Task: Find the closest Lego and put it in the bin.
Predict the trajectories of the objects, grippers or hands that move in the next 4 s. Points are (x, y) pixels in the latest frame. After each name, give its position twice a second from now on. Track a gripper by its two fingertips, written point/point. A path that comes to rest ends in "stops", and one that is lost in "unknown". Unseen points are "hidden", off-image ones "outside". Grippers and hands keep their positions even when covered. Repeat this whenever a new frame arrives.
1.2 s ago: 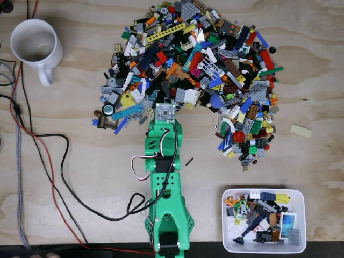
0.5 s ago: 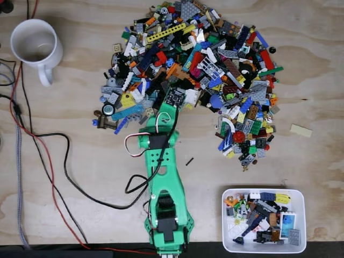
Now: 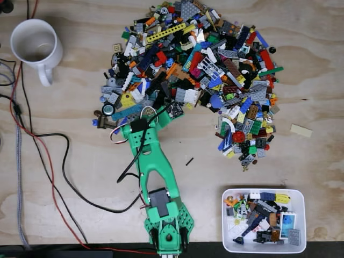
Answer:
gripper: (152, 146)/(146, 133) (158, 146)/(155, 135) (155, 147)/(154, 142) (160, 141)/(159, 137) (201, 140)/(200, 135) (242, 180)/(244, 174) (255, 220)/(262, 208) (242, 145)/(234, 132) (187, 107)/(174, 101)

